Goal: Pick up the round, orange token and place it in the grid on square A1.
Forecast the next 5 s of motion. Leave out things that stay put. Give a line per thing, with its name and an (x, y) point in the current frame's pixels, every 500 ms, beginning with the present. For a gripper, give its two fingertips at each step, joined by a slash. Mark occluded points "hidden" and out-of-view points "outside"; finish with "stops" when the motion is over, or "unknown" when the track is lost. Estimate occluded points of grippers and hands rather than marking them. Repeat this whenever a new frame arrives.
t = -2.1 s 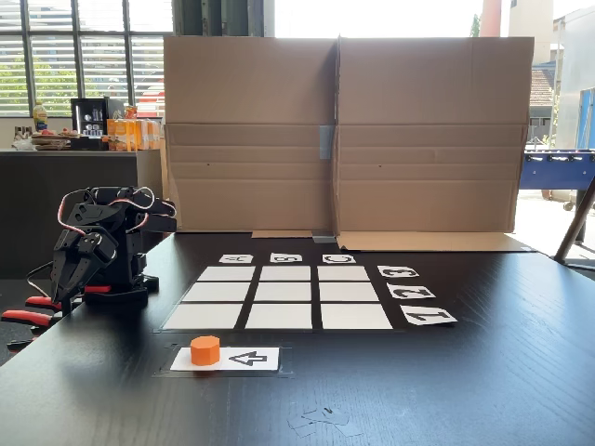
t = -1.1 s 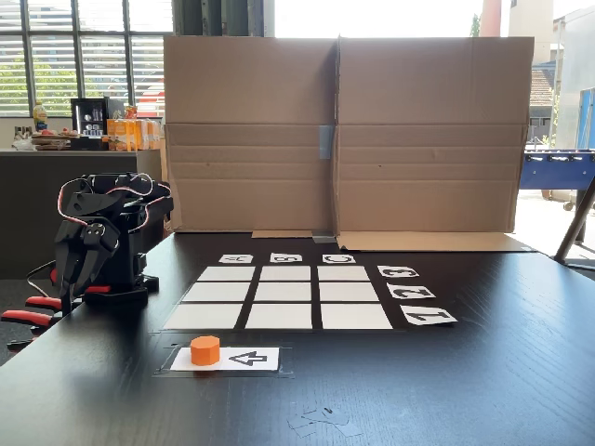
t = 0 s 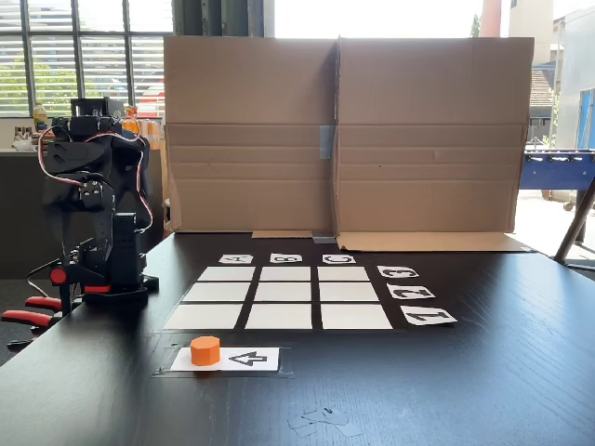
orange token: (205, 350) (205, 350) (205, 350) (205, 350) (205, 350) (208, 350) (208, 349) (208, 349) (200, 320) (182, 259) (177, 241)
black robot gripper: (67, 264)/(106, 261) (91, 292)/(134, 286) (129, 313)/(181, 304) (157, 337)/(217, 324) (178, 352)/(236, 335) (190, 356)/(247, 339) (192, 359)/(238, 347) (192, 361)/(227, 354) (184, 331)/(219, 324) (166, 271)/(202, 264) (162, 252)/(196, 245)

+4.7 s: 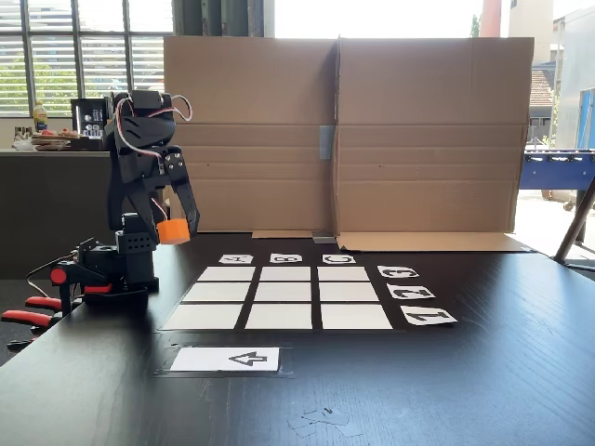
orange token: (173, 231) (180, 247) (188, 265) (194, 286) (197, 301) (199, 307) stops
black robot gripper: (157, 243)/(193, 236) (166, 258)/(197, 252) (175, 274)/(202, 268) (181, 296)/(208, 289) (185, 311)/(211, 303) (187, 317)/(212, 309) (185, 318)/(212, 311) (184, 319)/(211, 312) (182, 319)/(213, 310) (176, 319)/(217, 306) (170, 320)/(221, 302)

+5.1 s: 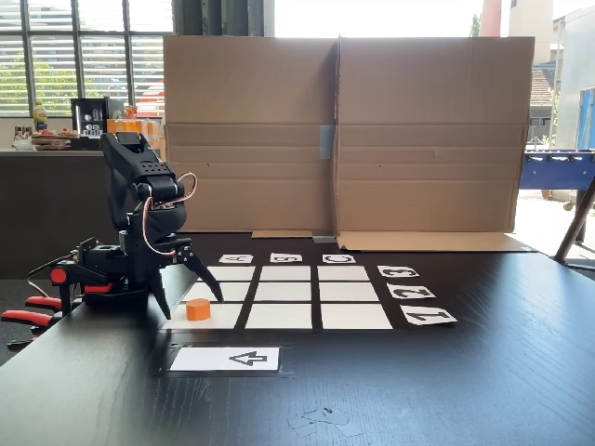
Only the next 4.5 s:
black robot gripper: (169, 320)/(222, 301) (155, 283)/(213, 263) (121, 228)/(180, 206) (66, 207)/(119, 193) (43, 240)/(64, 239) (47, 277)/(57, 277) (51, 302)/(57, 302) stops

